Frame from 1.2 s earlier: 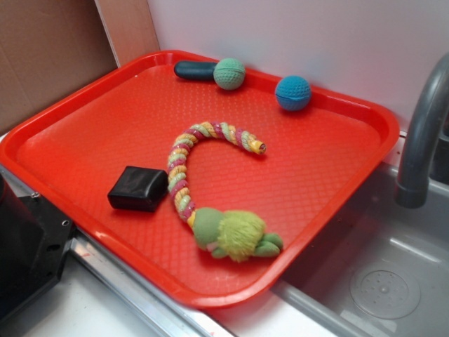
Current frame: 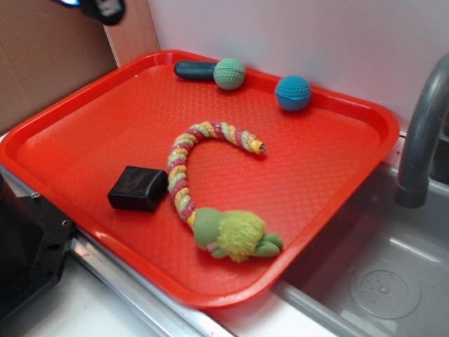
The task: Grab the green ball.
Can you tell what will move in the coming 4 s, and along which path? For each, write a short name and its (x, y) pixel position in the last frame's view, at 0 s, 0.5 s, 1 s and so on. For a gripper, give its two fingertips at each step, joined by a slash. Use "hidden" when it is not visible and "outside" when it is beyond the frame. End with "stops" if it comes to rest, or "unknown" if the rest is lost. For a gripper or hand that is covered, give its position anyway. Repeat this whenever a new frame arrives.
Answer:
green dimpled ball: (229, 74) (229, 74) (229, 74) (229, 74) (228, 74) (225, 74) (194, 60) (122, 23) (79, 0)
dark green toy cucumber: (198, 70) (198, 70) (198, 70) (198, 70) (197, 69) (191, 66) (180, 65) stops
robot's right gripper: (79, 14)/(114, 27) (142, 35)/(172, 52) (143, 34)/(173, 52) (190, 60)/(217, 82) (209, 65)/(236, 89) (218, 69)/(242, 90) (209, 73)/(225, 85) (124, 31)/(137, 32) outside

